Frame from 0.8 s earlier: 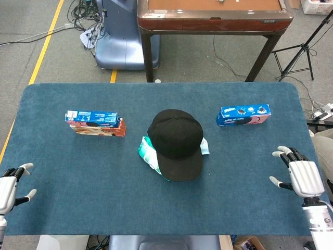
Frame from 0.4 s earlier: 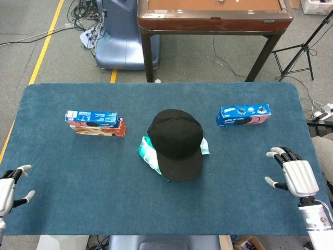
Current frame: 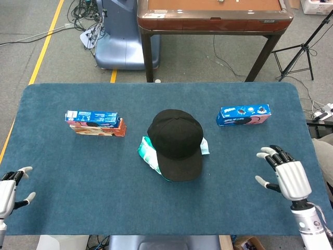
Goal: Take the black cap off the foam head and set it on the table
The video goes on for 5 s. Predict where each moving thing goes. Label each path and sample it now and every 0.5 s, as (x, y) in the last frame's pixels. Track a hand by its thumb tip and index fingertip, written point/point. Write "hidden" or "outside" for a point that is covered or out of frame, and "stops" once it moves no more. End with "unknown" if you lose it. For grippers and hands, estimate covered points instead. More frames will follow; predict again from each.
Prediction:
black baseball cap: (176, 144) (176, 144) (176, 144) (176, 144) (176, 144) (175, 143) (176, 141) (176, 139) (177, 136) (179, 126) (184, 108)
right robot hand: (256, 177)/(257, 155) (228, 178)/(225, 158) (207, 181)/(202, 164) (197, 180)/(194, 165) (193, 179)/(190, 164) (194, 176)/(191, 160) (195, 171)/(193, 157) (197, 165)/(195, 155) (199, 160)/(198, 152) (200, 146)/(202, 139) (202, 125)/(206, 121)

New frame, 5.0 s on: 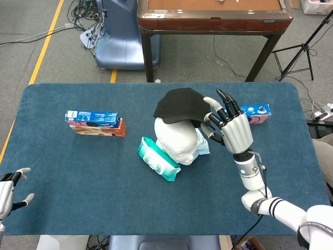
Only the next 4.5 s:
black baseball cap: (184, 108) (202, 108) (229, 117) (249, 126) (244, 136) (242, 147) (239, 158) (236, 168) stops
left robot hand: (33, 194)/(27, 179) (32, 194)/(26, 179) (33, 194)/(26, 179) (32, 194)/(25, 178) (31, 194)/(24, 178) (32, 194)/(24, 179) (32, 194)/(24, 179) (31, 194)/(24, 179) (33, 194)/(26, 178) (36, 194)/(33, 174)
right robot hand: (202, 125)/(206, 121) (204, 113)/(209, 108) (228, 121)/(232, 116) (246, 131)/(249, 125) (239, 150)/(239, 142) (234, 170)/(231, 158) (230, 185)/(224, 168) (230, 192)/(221, 171) (246, 179)/(244, 157) (270, 172)/(274, 150)

